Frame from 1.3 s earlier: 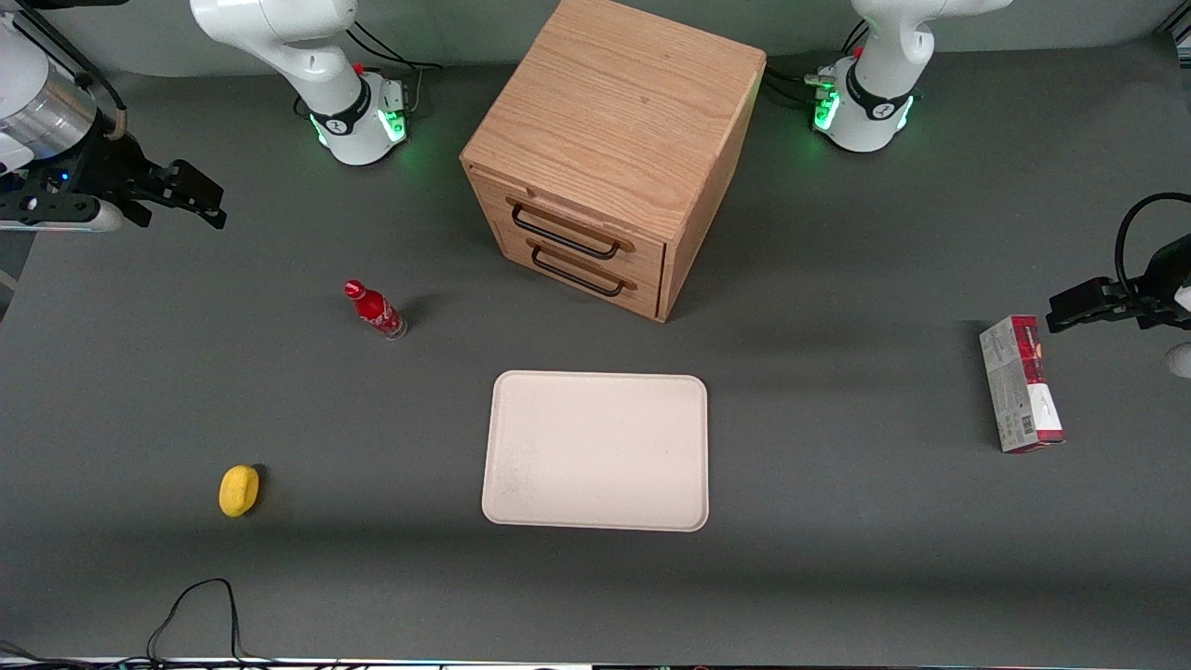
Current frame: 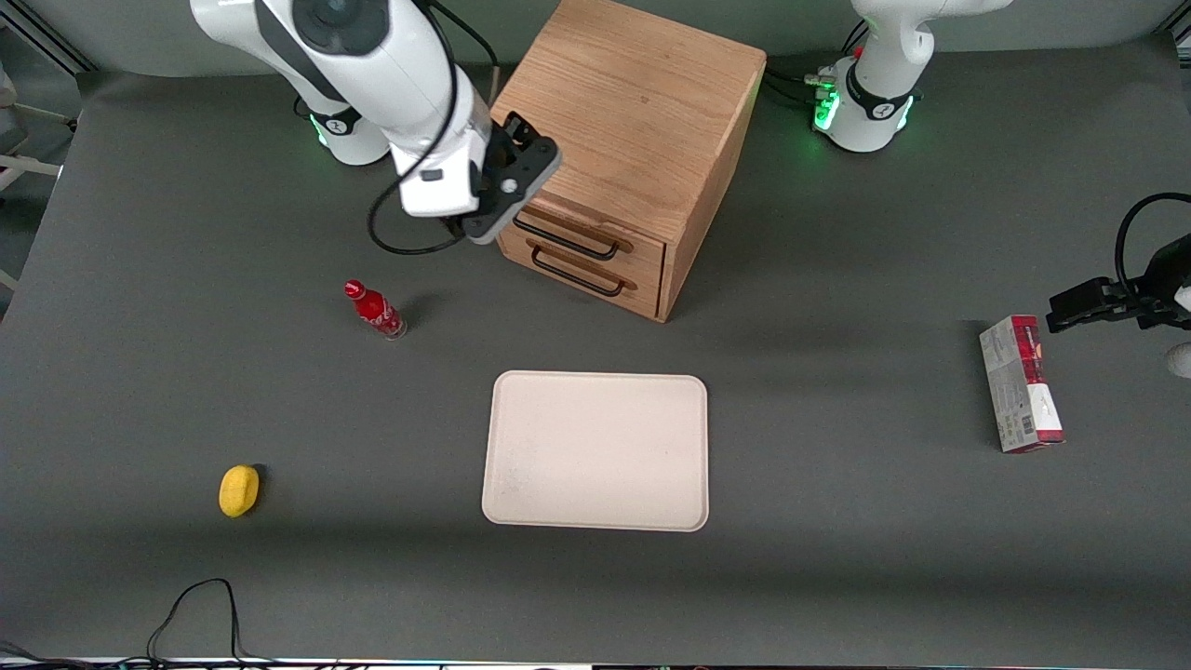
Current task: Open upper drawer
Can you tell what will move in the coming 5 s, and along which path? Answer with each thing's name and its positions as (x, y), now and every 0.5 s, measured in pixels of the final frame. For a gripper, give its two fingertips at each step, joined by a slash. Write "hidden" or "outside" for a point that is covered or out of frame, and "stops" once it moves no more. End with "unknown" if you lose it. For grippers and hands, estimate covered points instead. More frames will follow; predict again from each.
wooden upper drawer with black handle: (599, 156) (599, 156) (599, 156) (592, 171) (584, 186) (579, 196) (572, 209) (555, 242) (538, 276) (523, 305) (523, 305)
left gripper: (553, 164)/(525, 140) (569, 208)/(545, 186) (573, 238)/(561, 222) (562, 254)/(552, 239) (553, 270)/(544, 255) (546, 284)/(538, 269) (537, 298)/(529, 283) (495, 328)/(482, 311) (454, 357)/(436, 340) (406, 375)/(384, 355) (305, 294)/(291, 270)

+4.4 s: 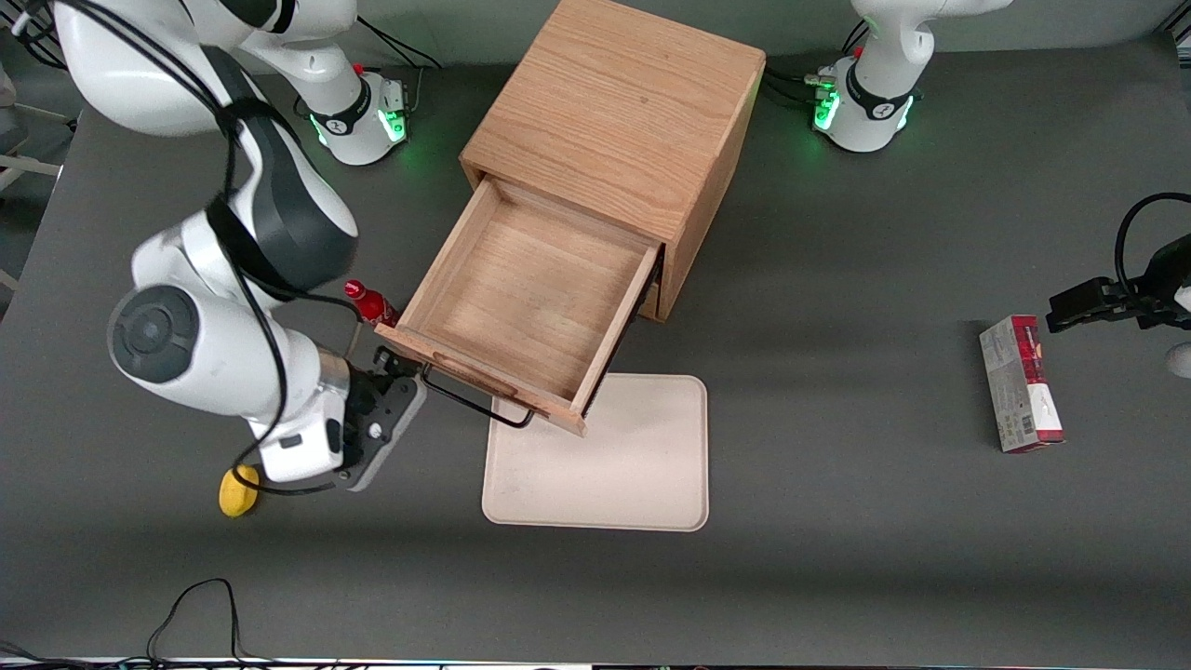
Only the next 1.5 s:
left gripper: (417, 383)/(394, 365) (316, 303)/(302, 280) (223, 229)/(215, 201) (212, 223)/(207, 195)

